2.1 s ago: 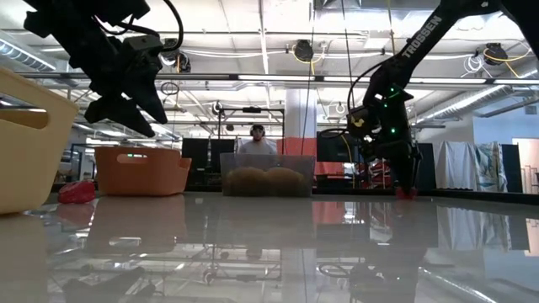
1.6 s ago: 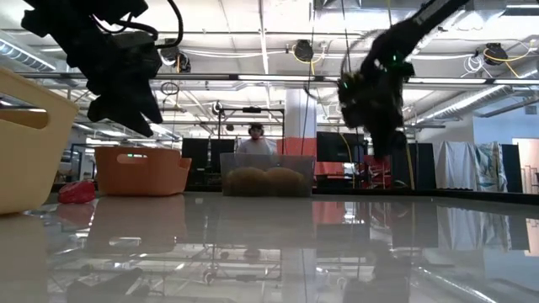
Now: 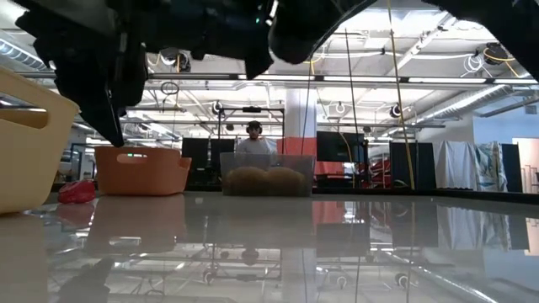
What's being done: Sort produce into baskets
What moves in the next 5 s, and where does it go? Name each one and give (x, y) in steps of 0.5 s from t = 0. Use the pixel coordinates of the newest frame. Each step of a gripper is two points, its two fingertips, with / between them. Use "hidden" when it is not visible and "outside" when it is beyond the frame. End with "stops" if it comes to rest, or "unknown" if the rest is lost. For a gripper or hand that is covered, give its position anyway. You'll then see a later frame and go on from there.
red pepper: (77, 192) (77, 192) (77, 192) (77, 192) (90, 165) (104, 137) (117, 110) hidden hidden hidden hidden
robot's left gripper: (120, 146)/(113, 134) (119, 146)/(115, 134) (103, 147)/(113, 129) (75, 171)/(94, 158) (72, 202)/(93, 194) (78, 202)/(92, 197) (122, 127)/(127, 118) outside outside (63, 72)/(29, 27) (212, 62)/(205, 46)
robot's right gripper: outside outside/(18, 21) outside/(103, 14) (219, 33)/(211, 74) (249, 56)/(240, 90) (263, 63)/(252, 96) (263, 65)/(252, 98) (253, 61)/(242, 94) (248, 59)/(237, 92) (225, 49)/(216, 81) (252, 43)/(248, 61)

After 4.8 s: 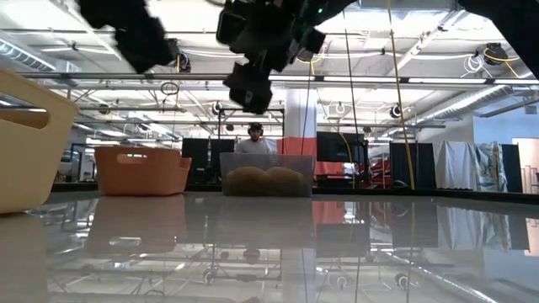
robot's left gripper: (168, 60)/(154, 33) (233, 37)/(229, 24) (194, 16)/(191, 10) (164, 35)/(163, 32) (160, 65)/(159, 63) (160, 69)/(159, 67) (159, 69)/(159, 66) (158, 72)/(158, 70) (147, 109)/(147, 109) stops
robot's right gripper: (232, 50)/(225, 82) (284, 11)/(282, 16) (321, 12)/(321, 12) (353, 51)/(353, 51) (372, 92)/(372, 92) (392, 111)/(392, 111) (409, 120)/(409, 120) stops

